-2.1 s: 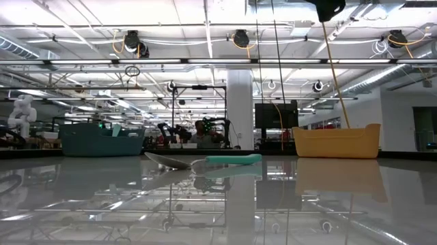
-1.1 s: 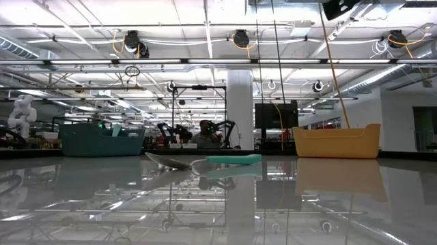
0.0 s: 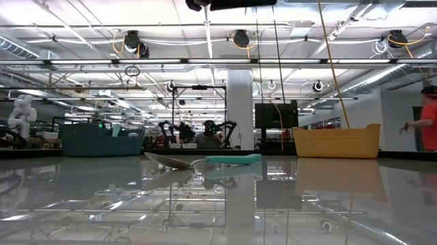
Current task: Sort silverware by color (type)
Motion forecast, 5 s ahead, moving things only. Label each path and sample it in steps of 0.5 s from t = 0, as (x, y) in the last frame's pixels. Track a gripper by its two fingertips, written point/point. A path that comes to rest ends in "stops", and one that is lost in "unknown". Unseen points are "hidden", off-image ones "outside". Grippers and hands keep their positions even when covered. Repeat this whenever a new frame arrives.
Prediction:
robot's left gripper: outside (274, 12)/(292, 4) (270, 34)/(287, 27) (266, 50)/(283, 42) (265, 53)/(283, 45) (256, 75)/(273, 68) (256, 74)/(273, 68) (250, 79)/(277, 71) (250, 81)/(277, 71) (249, 82)/(277, 71) (248, 84)/(275, 75)

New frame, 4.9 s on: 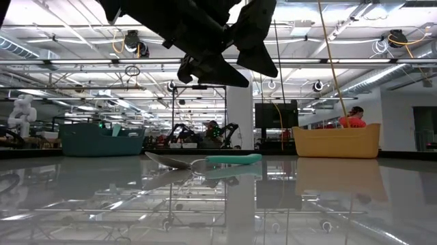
spoon with teal handle: (203, 161) (203, 161) (203, 161) (203, 161) (203, 161) (203, 161) (202, 151) (195, 105) (179, 67) (147, 77) (116, 86)
robot's left gripper: (249, 84)/(275, 74) (247, 86)/(273, 80) (243, 92)/(268, 88) (240, 106)/(266, 100) (227, 136)/(253, 138) (214, 165)/(230, 171) (212, 161)/(215, 163) (206, 109)/(208, 111) (191, 68)/(192, 69) (161, 69)/(162, 70) (115, 86)/(117, 87)
robot's right gripper: outside outside outside outside/(434, 19) (427, 10)/(414, 11) (419, 7)/(407, 9) (419, 7)/(407, 9) (419, 7)/(407, 9) (419, 7)/(407, 9) (410, 6)/(409, 7) outside

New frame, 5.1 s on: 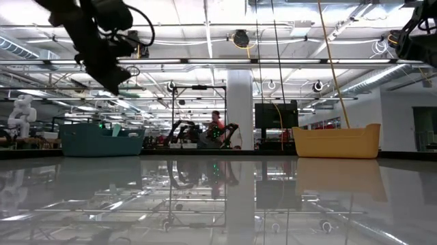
robot's left gripper: (115, 90)/(117, 91) (114, 114)/(116, 115) (110, 130)/(113, 133) (130, 97)/(138, 98) (142, 88)/(144, 88) (147, 79)/(147, 78) (128, 95)/(127, 94) (118, 94)/(118, 94) (131, 73)/(131, 73) (127, 64)/(127, 64) (109, 64)/(109, 64)
robot's right gripper: outside outside (389, 1)/(388, 1) (382, 7)/(382, 7) outside (395, 8)/(395, 8) (424, 50)/(424, 50) outside (391, 69)/(390, 69) (348, 78)/(348, 78) (359, 63)/(359, 63)

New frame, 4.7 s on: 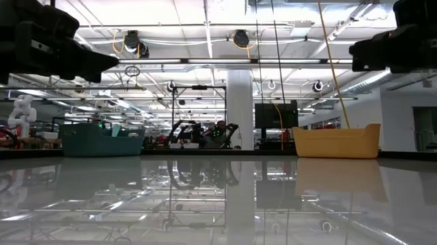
robot's left gripper: (118, 61)/(118, 61) (106, 61)/(106, 61) (105, 60)/(105, 60) (99, 59)/(99, 59) stops
robot's right gripper: (349, 74)/(349, 74) (358, 67)/(358, 67) (345, 75)/(345, 75) stops

